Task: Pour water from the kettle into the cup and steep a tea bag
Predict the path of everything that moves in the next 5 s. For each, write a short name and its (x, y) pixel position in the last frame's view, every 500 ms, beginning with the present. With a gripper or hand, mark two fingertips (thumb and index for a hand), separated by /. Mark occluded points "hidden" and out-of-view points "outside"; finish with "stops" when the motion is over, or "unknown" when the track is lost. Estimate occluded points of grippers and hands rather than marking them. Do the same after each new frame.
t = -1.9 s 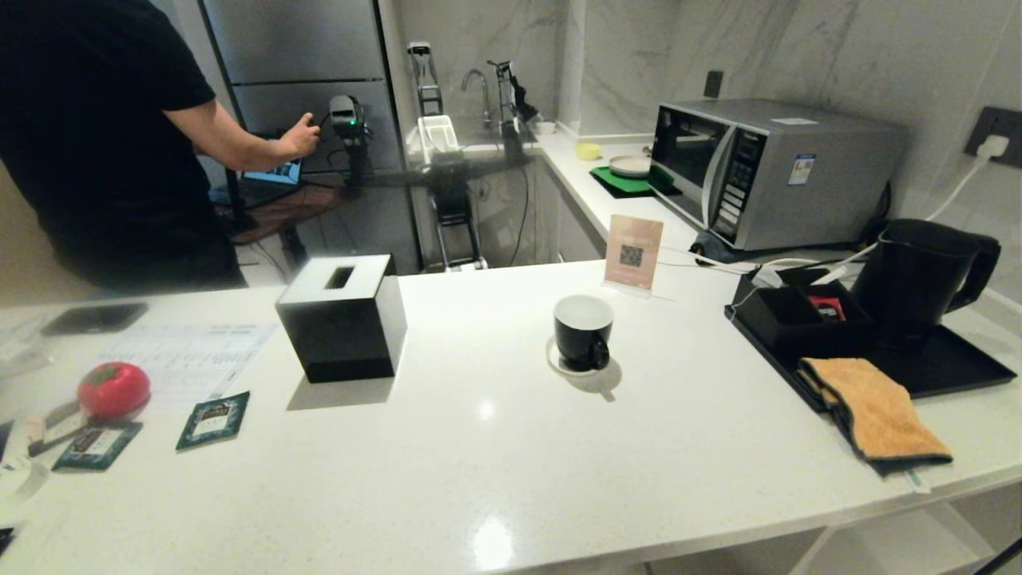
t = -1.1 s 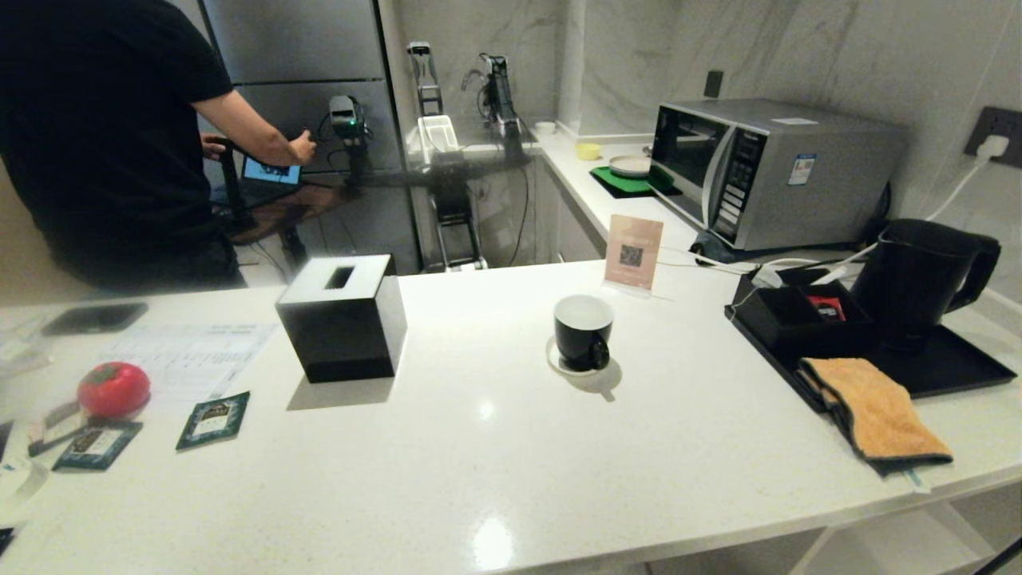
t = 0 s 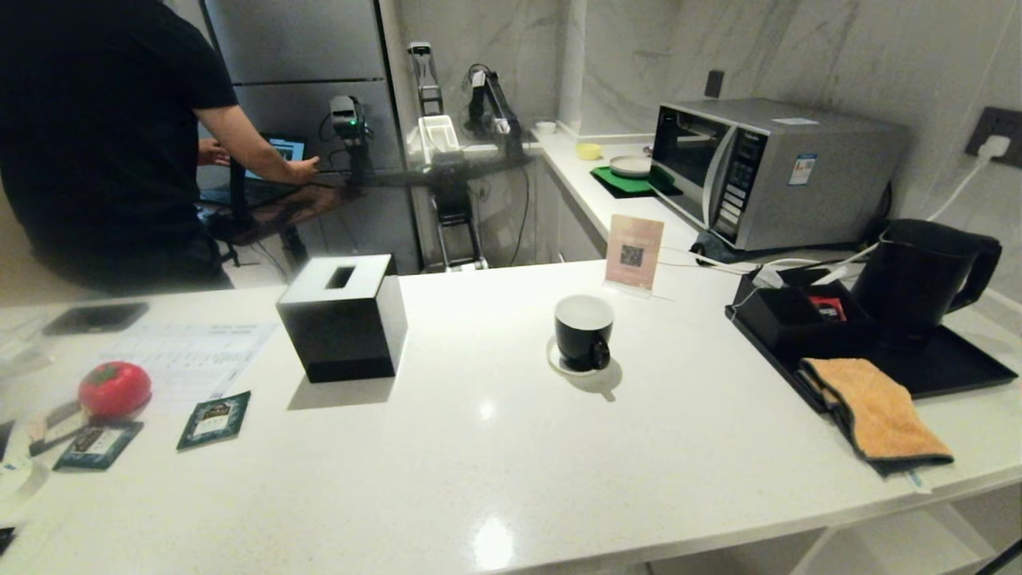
black electric kettle: (921, 280) (903, 283) (845, 284) (802, 285) (787, 284) stops
small pink bowl: (545, 128) (544, 128) (529, 128) (516, 129) (513, 128) (513, 128) (513, 128) (513, 128) (513, 128) (491, 123) (491, 114)
hand on the right: (318, 158)/(316, 169) (318, 155)/(318, 166) (297, 152)/(300, 165) (283, 156)/(284, 167) (281, 158)/(281, 169) (281, 157)/(281, 169) (280, 159)/(282, 169) (271, 149)/(276, 161) (260, 135)/(266, 149) (235, 118)/(245, 132) (233, 119)/(242, 134)
hand on the left: (220, 149)/(228, 158) (214, 150)/(222, 158) (190, 152)/(198, 160) (164, 151)/(174, 160) (158, 150)/(168, 160) (158, 150)/(168, 160) (158, 150)/(168, 160) outside outside outside outside
robot's right gripper: outside outside outside outside outside outside outside outside outside (1003, 366)/(1005, 367) (929, 343)/(931, 344)

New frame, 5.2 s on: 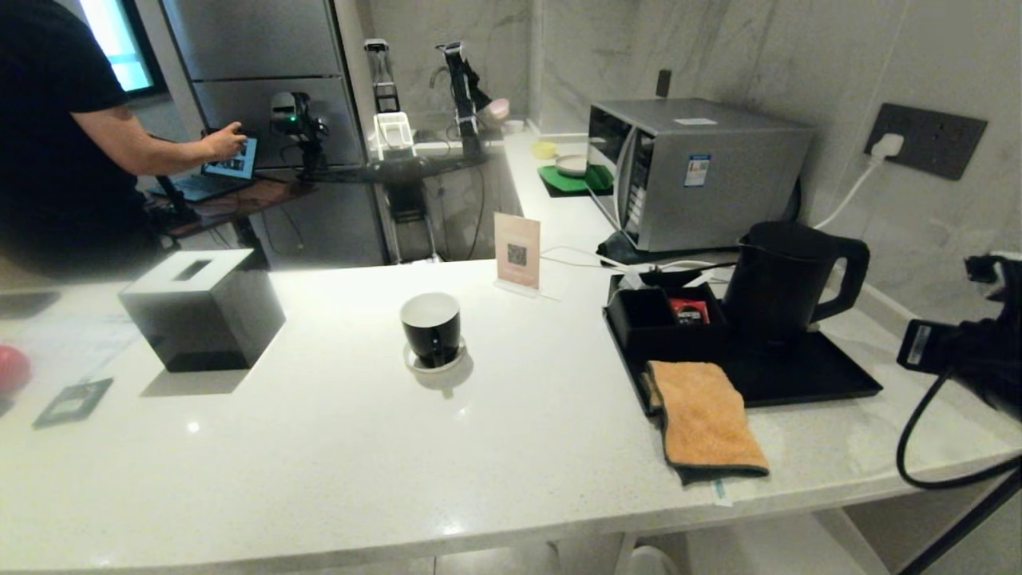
small pink bowl: (497, 110) (506, 116) (514, 120) stops
hand on the right: (238, 123)/(246, 139) (246, 131)/(252, 145) (251, 136)/(256, 150) (250, 136)/(255, 151) (236, 126)/(243, 141) (212, 108)/(223, 123) (185, 99)/(198, 115) (178, 124)/(192, 140) (180, 151)/(192, 168) (192, 172)/(198, 186) (203, 192)/(204, 204)
hand on the left: outside (153, 131)/(163, 139) (153, 131)/(163, 139) (152, 131)/(161, 139) outside outside outside outside outside outside (109, 224)/(118, 235)
robot's right gripper: (917, 331)/(919, 331) (872, 307)/(912, 313) (844, 287)/(908, 297) (835, 278)/(905, 289) (837, 273)/(910, 286) (845, 265)/(920, 279) (842, 258)/(915, 272) (834, 259)/(905, 272) (828, 253)/(898, 266) (827, 249)/(896, 262) (844, 250)/(878, 256)

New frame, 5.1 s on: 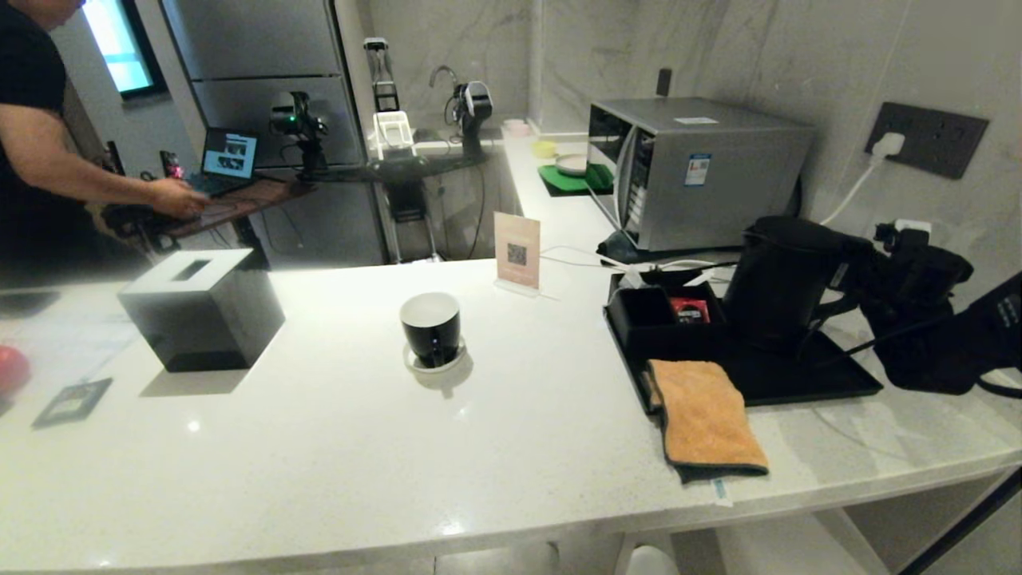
black electric kettle: (789, 281) (789, 278) (795, 276) (806, 266) (815, 258) (813, 251) (771, 247) (747, 257) (748, 264) (752, 271) (758, 277)
hand on the right: (204, 195)/(204, 206) (133, 268)/(139, 279) (123, 267)/(131, 276) (83, 246)/(100, 251) (130, 197)/(147, 204) (173, 156)/(190, 166) (174, 155)/(191, 166) (174, 154)/(190, 164) (183, 184)/(195, 195) (129, 228)/(144, 237) (78, 245)/(96, 251)
hand on the left: (109, 224)/(118, 235) outside outside (62, 190)/(66, 204) outside outside outside outside outside outside outside
robot's right gripper: (845, 250)/(876, 256) (847, 244)/(868, 248) (854, 237)/(875, 241) (870, 227)/(893, 232) (888, 220)/(912, 225) (887, 205)/(912, 210) (846, 192)/(871, 196) (824, 200)/(849, 204) (825, 204)/(849, 208) (829, 213)/(854, 216) (831, 216)/(857, 220)

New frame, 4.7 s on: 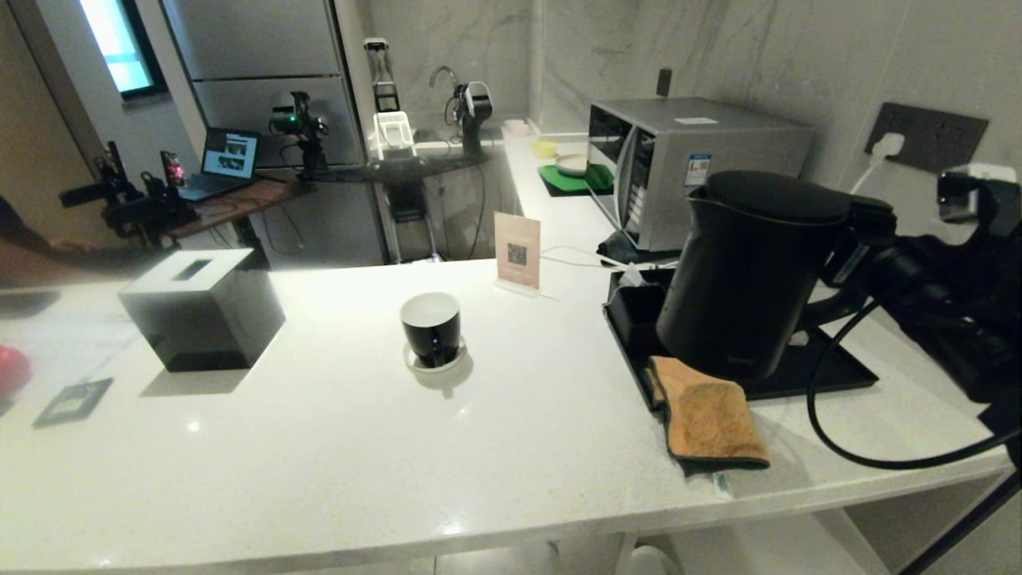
black electric kettle: (754, 275) (762, 278) (766, 281) (766, 281) (765, 280) (758, 281) (748, 282) (741, 283) (736, 295) (728, 286) (723, 289)
small pink bowl: (516, 126) (517, 127) (529, 127) (543, 126) (554, 126) stops
hand on the right: (81, 244)/(101, 251) (75, 246)/(92, 252) (91, 244)/(110, 250) (120, 244)/(141, 249) (139, 244)/(160, 249) (144, 245)/(164, 250) (144, 247)/(164, 252) (240, 237)/(245, 246) (281, 220)/(283, 232) stops
hand on the left: outside outside outside outside outside outside (131, 201)/(150, 211) (142, 189)/(154, 199) (129, 182)/(141, 192) outside outside
robot's right gripper: (831, 216)/(856, 220) (832, 221)/(858, 224) (839, 222)/(865, 226) (843, 221)/(869, 225) (842, 222)/(868, 226) (834, 225)/(860, 229) (825, 223)/(851, 226) (810, 222)/(836, 223) (799, 228)/(825, 226) (787, 216)/(812, 211) (773, 220)/(797, 213)

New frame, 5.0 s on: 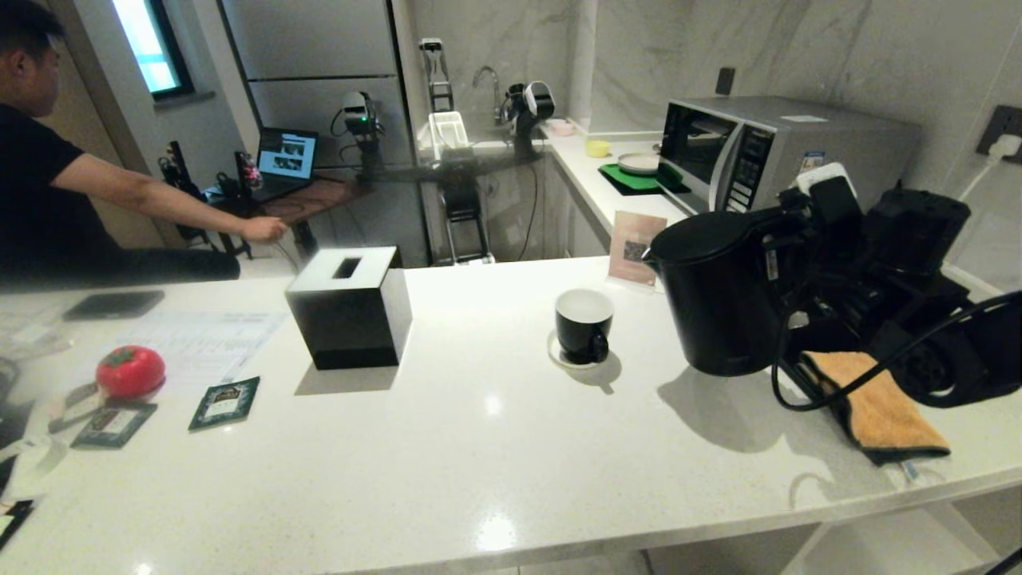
black electric kettle: (723, 289) (706, 287) (694, 291) (686, 292) (684, 289) (682, 287) (681, 287) (681, 289) (681, 287) (684, 285) (689, 282)
hand on the right: (283, 222)/(283, 233) (283, 222)/(283, 233) (283, 222)/(283, 233) (283, 222)/(283, 233) (283, 222)/(283, 233) (269, 194)/(282, 207) (255, 165)/(274, 181) (252, 158)/(267, 174) (255, 153)/(267, 168) (253, 141)/(265, 154) (253, 116)/(267, 132)
hand on the left: outside outside outside (175, 174)/(186, 182) (237, 189)/(255, 196) (260, 196)/(281, 201) stops
robot's right gripper: (773, 220)/(797, 213) (749, 221)/(771, 213) (725, 217)/(746, 208) (717, 224)/(737, 213) (714, 220)/(734, 209) (709, 216)/(728, 205) (707, 218)/(725, 207) (705, 221)/(722, 209) (702, 222)/(719, 210) (707, 219)/(723, 207) (716, 212)/(732, 199)

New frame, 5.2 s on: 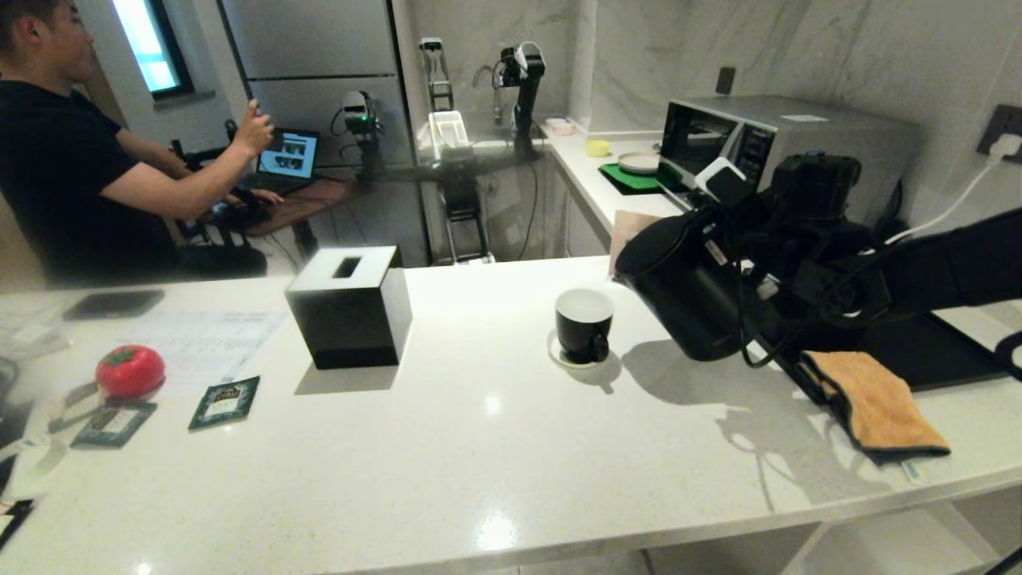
hand on the right: (254, 101)/(270, 121) (290, 89)/(301, 106) (311, 93)/(322, 111) (331, 99)/(342, 116) (337, 102)/(347, 120) (344, 110)/(351, 124) (349, 113)/(356, 128) stops
hand on the left: (262, 196)/(283, 201) (262, 196)/(283, 201) (263, 196)/(283, 201) (263, 196)/(283, 200) (263, 198)/(283, 201) outside (331, 186)/(345, 191) stops
robot's right gripper: (716, 211)/(733, 198) (715, 209)/(731, 195) (708, 202)/(724, 188) (699, 204)/(714, 190) (695, 207)/(710, 193) stops

